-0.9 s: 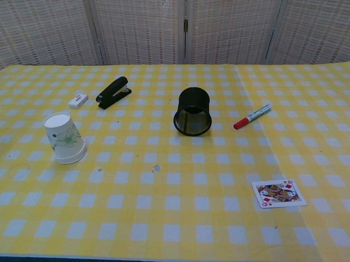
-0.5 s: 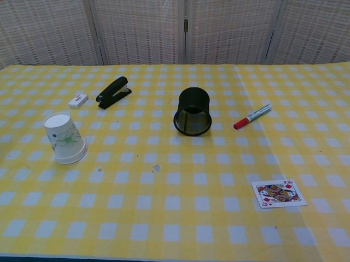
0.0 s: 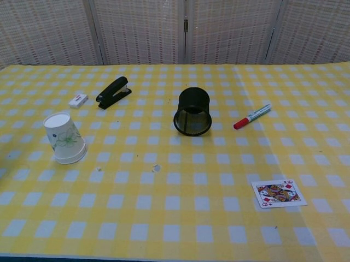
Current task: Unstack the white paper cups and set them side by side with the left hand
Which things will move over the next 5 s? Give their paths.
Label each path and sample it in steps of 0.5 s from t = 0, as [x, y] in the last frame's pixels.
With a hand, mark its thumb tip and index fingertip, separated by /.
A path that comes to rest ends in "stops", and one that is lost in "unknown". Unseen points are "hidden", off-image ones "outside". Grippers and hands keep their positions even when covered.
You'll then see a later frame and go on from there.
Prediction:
white paper cup with green flower print: [65, 136] [65, 136] [65, 136] [65, 136] [65, 136] [65, 136] [65, 132] [63, 122] [63, 115] [68, 116] [64, 110]
white paper cup with green flower print: [66, 140] [66, 140] [66, 140] [66, 140] [66, 140] [67, 140] [67, 136] [65, 126] [66, 119] [85, 133] [99, 144]
left robot hand: outside [20, 118]/[52, 90] [42, 128]/[73, 103] [49, 131]/[77, 109] [49, 132]/[74, 112] [49, 131]/[72, 114] [49, 126]/[71, 110] [46, 115]/[68, 99] [44, 107]/[66, 90] [48, 108]/[68, 91] [41, 103]/[61, 86]

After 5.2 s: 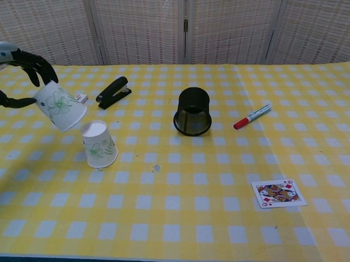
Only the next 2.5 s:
white paper cup with green flower print: [60, 106] [42, 119] [49, 138] [59, 142] [62, 143] [63, 146]
left robot hand: [36, 100]/[57, 82] [19, 114]/[42, 96] [30, 133]/[52, 115] [41, 137]/[63, 119] [44, 135]/[70, 111] [44, 134]/[75, 100]

